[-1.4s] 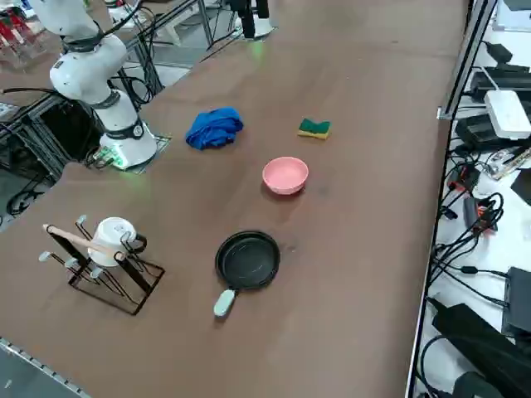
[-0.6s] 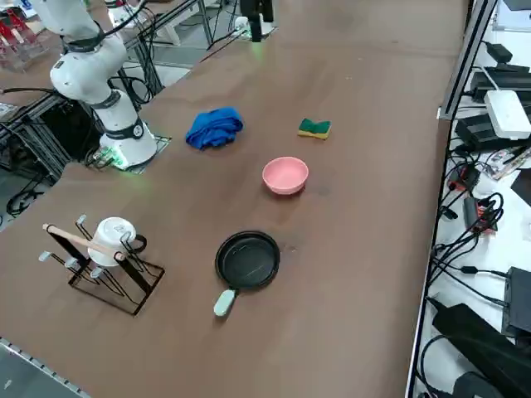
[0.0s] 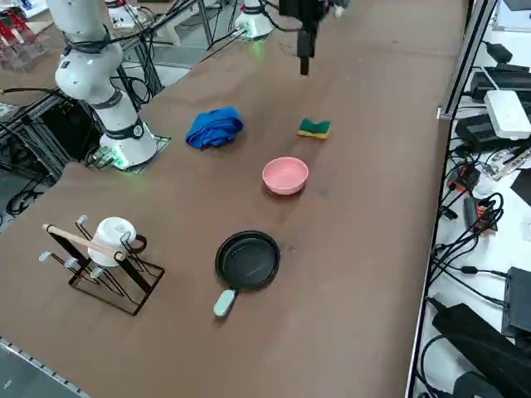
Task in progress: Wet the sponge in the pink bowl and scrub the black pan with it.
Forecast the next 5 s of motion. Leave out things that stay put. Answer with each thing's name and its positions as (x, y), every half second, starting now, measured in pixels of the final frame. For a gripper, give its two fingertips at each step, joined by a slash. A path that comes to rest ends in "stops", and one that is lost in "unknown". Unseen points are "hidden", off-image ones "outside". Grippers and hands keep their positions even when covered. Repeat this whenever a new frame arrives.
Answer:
green and yellow sponge: (314, 129) (314, 129) (314, 129) (314, 129) (314, 129) (314, 129) (314, 125) (311, 127) (297, 147) (283, 167) (283, 171)
gripper: (304, 73)/(311, 57) (310, 105)/(317, 90) (314, 121)/(320, 107) (310, 131)/(316, 117) (311, 131)/(315, 123) (313, 130)/(314, 128) (314, 126)/(314, 126) (311, 123)/(312, 122) (296, 153)/(296, 152) (281, 167)/(282, 166) (277, 178)/(278, 177)

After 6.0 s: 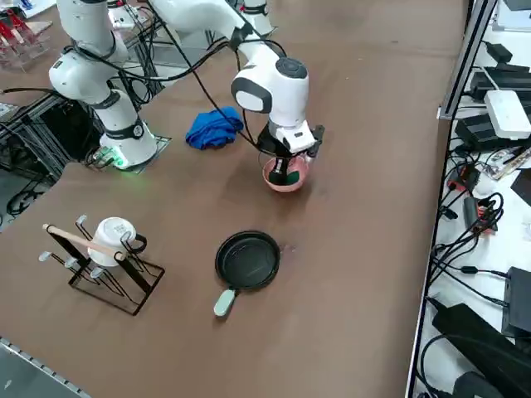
green and yellow sponge: (284, 178) (288, 176) (287, 178) (273, 192) (260, 207) (253, 225) (253, 248) (252, 270) (253, 258) (248, 263) (241, 273)
gripper: (282, 181)/(282, 180) (285, 180)/(285, 179) (287, 170)/(287, 169) (276, 164)/(277, 163) (259, 192)/(259, 191) (247, 240)/(247, 239) (241, 269)/(241, 268) (252, 272)/(252, 270) (253, 255)/(253, 254) (238, 257)/(238, 256) (240, 276)/(240, 275)

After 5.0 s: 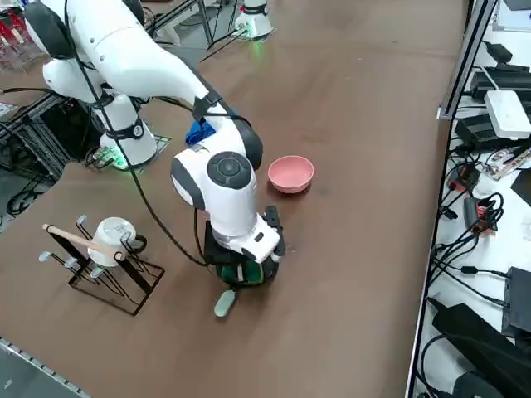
green and yellow sponge: (241, 273) (247, 264) (252, 255) (256, 249) (257, 252) (259, 255) (258, 257) (253, 252) (248, 247) (260, 210) (278, 162)
gripper: (240, 276)/(240, 275) (253, 269)/(253, 267) (261, 249)/(261, 248) (251, 248)/(251, 247) (238, 275)/(238, 274) (247, 276)/(247, 275) (260, 254)/(260, 253) (251, 247)/(251, 246) (244, 249)/(243, 248) (251, 217)/(250, 216) (278, 153)/(278, 152)

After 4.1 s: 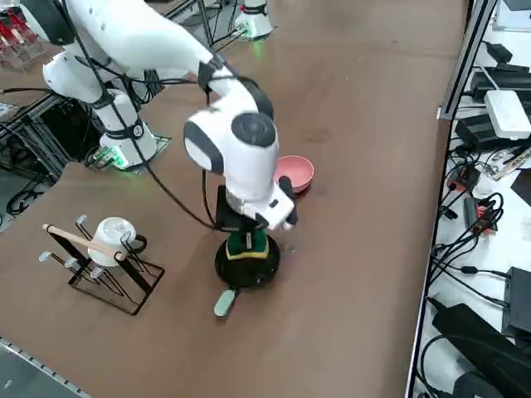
green and yellow sponge: (247, 246) (265, 198) (282, 150) (297, 114) (305, 118) (306, 121) (306, 124) stops
gripper: (245, 245)/(245, 244) (257, 202)/(257, 200) (284, 141)/(284, 140) (296, 109)/(296, 108) (306, 114)/(306, 114) (306, 121)/(306, 121) (304, 126)/(305, 123) (305, 129)/(310, 116) (314, 97)/(321, 82) (298, 69)/(303, 51) (276, 64)/(285, 45)

